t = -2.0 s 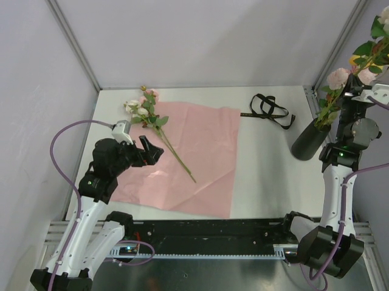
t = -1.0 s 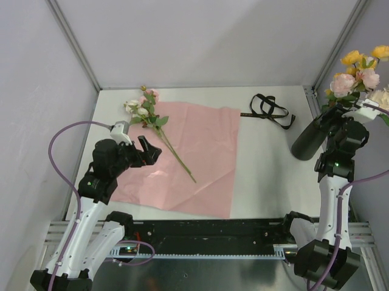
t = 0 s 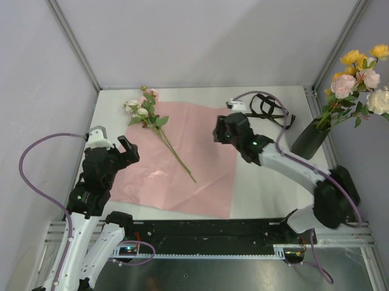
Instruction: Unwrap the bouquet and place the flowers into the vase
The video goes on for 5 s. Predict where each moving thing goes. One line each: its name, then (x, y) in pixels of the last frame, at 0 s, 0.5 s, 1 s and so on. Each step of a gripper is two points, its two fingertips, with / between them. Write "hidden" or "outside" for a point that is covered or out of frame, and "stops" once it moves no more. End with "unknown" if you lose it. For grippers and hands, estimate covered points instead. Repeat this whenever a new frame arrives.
pink rose stem: (162, 129) (162, 129) (162, 129) (162, 129) (163, 129) (162, 123) (161, 112) (167, 118) (174, 124) (206, 98) (239, 71)
cream double-bloom flower stem: (157, 133) (157, 133) (157, 133) (157, 133) (157, 134) (163, 130) (172, 122) (176, 128) (180, 134) (179, 142) (178, 149)
robot's left gripper: (114, 153)/(135, 145) (114, 154)/(135, 147) (114, 154)/(136, 147) (114, 154)/(136, 147) (114, 154)/(136, 147) (114, 154)/(136, 147) (114, 154)/(136, 147) (115, 154)/(136, 147) (133, 157)/(147, 145) (148, 145)/(158, 132) (146, 146)/(157, 134)
robot's right gripper: (214, 132)/(223, 132) (169, 130)/(175, 129) (163, 135)/(168, 134) (165, 137)/(169, 137) (165, 139)/(165, 139) (167, 134)/(167, 134) (168, 129)/(168, 129) (174, 138)/(174, 138) (174, 137)/(174, 137) (166, 136)/(166, 136) (183, 122)/(183, 122)

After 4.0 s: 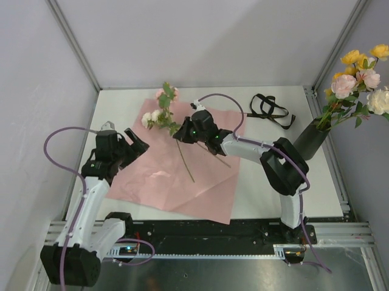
pink rose stem: (174, 124) (207, 97) (241, 70) (274, 43) (314, 45) (354, 48) (349, 55) (349, 54) (354, 49) (349, 64) (341, 84)
cream double-bloom flower stem: (180, 135) (179, 142) (178, 150) (177, 157) stops
robot's left gripper: (133, 157)/(148, 145) (148, 145)/(158, 132) (146, 146)/(157, 134) (140, 149)/(156, 142) (139, 154)/(156, 148) stops
robot's right gripper: (174, 137)/(174, 137) (166, 136)/(166, 136) (184, 121)/(184, 121) (259, 74)/(259, 74) (341, 67)/(341, 67) (341, 75)/(341, 75) (333, 85)/(333, 85) (336, 83)/(336, 83) (341, 74)/(341, 74) (336, 86)/(336, 86) (328, 98)/(338, 100)

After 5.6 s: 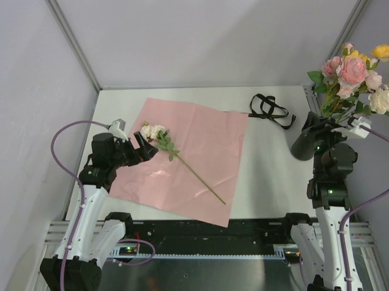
cream double-bloom flower stem: (177, 158) (177, 158) (177, 158) (177, 157) (176, 156) (186, 139) (204, 110) (222, 81) (306, 75) (366, 81) (377, 75)
robot's left gripper: (140, 154)/(157, 149) (132, 154)/(150, 147) (124, 154)/(143, 146) stops
robot's right gripper: (311, 112)/(320, 116) (231, 137)/(240, 137) (186, 146)/(195, 143) (171, 152)/(178, 148) (176, 155)/(177, 154) (175, 142)/(175, 142) (178, 115)/(178, 115) (219, 101)/(219, 101) (295, 103)/(295, 103) (355, 97)/(355, 97) (365, 85)/(365, 85)

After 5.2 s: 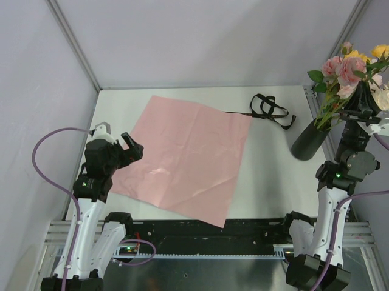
cream double-bloom flower stem: (378, 67) (382, 62) (375, 67) (362, 80) (360, 87) (364, 80) (367, 73) (364, 68) (358, 69) (356, 87) (357, 96)
robot's right gripper: (366, 81)/(366, 81) (370, 77)/(370, 77) (361, 86)/(361, 86) (348, 98)/(348, 98) (350, 103)/(350, 103) (356, 98)/(356, 98) (355, 92)/(355, 92) (356, 86)/(356, 86) (344, 90)/(344, 90) (336, 103)/(341, 105) (316, 107)/(338, 120)

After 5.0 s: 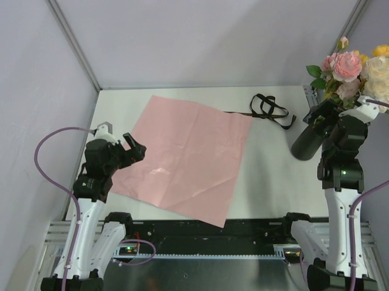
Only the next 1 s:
robot's left gripper: (125, 154)/(144, 147) (145, 152)/(162, 151) (144, 147)/(161, 151)
robot's right gripper: (314, 108)/(336, 120) (253, 134)/(274, 136) (247, 157)/(265, 156)

